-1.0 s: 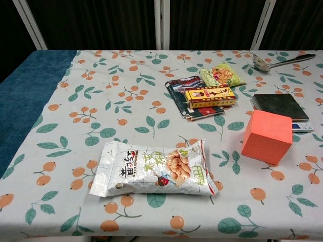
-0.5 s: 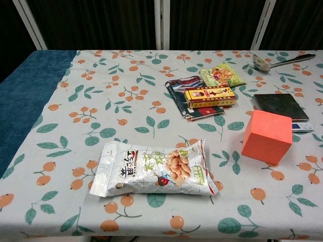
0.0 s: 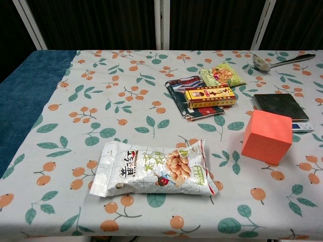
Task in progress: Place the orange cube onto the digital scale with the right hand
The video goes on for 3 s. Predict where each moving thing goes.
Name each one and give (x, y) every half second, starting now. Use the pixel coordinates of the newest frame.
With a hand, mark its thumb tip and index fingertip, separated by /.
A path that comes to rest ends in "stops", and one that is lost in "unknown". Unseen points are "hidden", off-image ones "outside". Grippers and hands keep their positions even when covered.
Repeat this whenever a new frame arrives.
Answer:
orange cube: (267, 137) (267, 136) (266, 133) (275, 116) (302, 83) (292, 90) (291, 97)
five-fingered robot hand: outside (315, 142)/(269, 93) (282, 151)/(240, 104) (290, 132)/(258, 96) (318, 101)/(292, 63) (300, 103)/(279, 69) (303, 108)/(276, 62)

